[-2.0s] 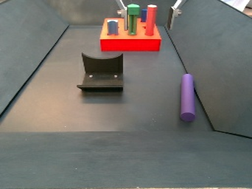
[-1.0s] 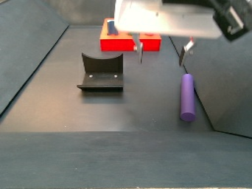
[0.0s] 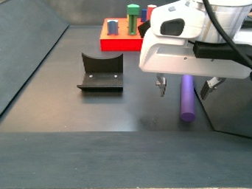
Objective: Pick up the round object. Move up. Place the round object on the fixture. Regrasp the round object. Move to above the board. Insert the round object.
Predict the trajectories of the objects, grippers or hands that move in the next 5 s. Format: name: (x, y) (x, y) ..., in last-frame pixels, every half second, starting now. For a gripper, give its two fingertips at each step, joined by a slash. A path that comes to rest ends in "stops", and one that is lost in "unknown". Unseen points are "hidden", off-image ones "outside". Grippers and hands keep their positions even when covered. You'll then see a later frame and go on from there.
purple cylinder: (188, 97) (188, 97) (188, 97) (188, 97) (181, 97) (178, 95) (178, 92) (178, 88) (180, 82) (183, 73) (185, 65)
gripper: (164, 94)/(199, 97) (158, 96)/(192, 98) (170, 103)/(203, 105) (161, 104)/(194, 107) (162, 106)/(194, 109) (169, 105)/(184, 107) (168, 104)/(183, 106) (169, 100)/(183, 101) (171, 91)/(186, 93) (172, 83)/(188, 85) (174, 74)/(191, 76)

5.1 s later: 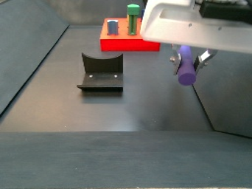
purple cylinder: (186, 63) (189, 47) (193, 32) (177, 20) (157, 9) (140, 5) (131, 13) (120, 16) (110, 17) (101, 18) (103, 44)
gripper: (175, 72)/(192, 75) (179, 59)/(197, 62) (184, 43)/(204, 46) (158, 19)/(175, 21) (142, 5)/(159, 7) outside/(146, 1) (121, 20)/(137, 21) (112, 24)/(128, 23) (101, 24)/(118, 23) (93, 25)/(110, 24) (96, 47)/(110, 46)

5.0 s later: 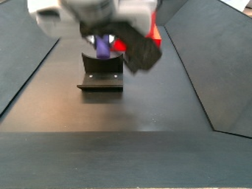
purple cylinder: (103, 44) hidden hidden (104, 59) stops
gripper: (96, 47)/(110, 46) (96, 67)/(109, 66) (90, 75)/(113, 75) (84, 63)/(114, 62) (81, 43)/(114, 42) (77, 14)/(111, 11) outside outside outside outside outside

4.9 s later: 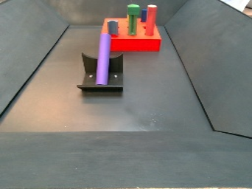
purple cylinder: (104, 59) (104, 59) (104, 59) (104, 59) (99, 54) (88, 30) (78, 13) (72, 2) hidden hidden hidden
gripper: outside outside (86, 20)/(117, 17) (88, 42)/(117, 40) (94, 46)/(107, 45) (84, 20)/(98, 21) outside outside outside outside outside

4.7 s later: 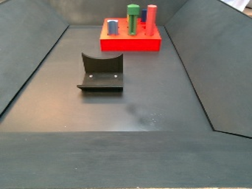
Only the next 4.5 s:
purple cylinder: hidden hidden hidden (136, 1) (133, 6) (132, 9) (131, 12) (131, 13) (132, 13) (133, 14)

